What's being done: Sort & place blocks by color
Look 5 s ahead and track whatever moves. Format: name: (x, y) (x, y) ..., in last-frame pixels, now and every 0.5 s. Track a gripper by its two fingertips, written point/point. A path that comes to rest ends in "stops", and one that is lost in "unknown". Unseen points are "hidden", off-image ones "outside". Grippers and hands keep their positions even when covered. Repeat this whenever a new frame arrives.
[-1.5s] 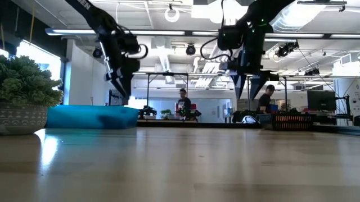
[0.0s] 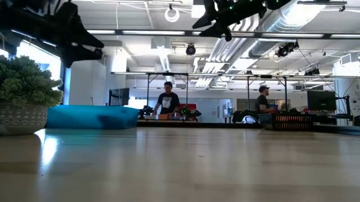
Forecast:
robot's left gripper: (104, 57)/(106, 47) (85, 54)/(89, 44) (90, 64)/(96, 55) (94, 69)/(99, 60) (93, 73)/(99, 65) stops
robot's right gripper: (193, 27)/(198, 34) (201, 22)/(206, 29) (223, 25)/(228, 32) (248, 32)/(251, 41) (263, 41)/(265, 52) (266, 50)/(264, 62) (271, 44)/(266, 56) (271, 46)/(266, 58) stops

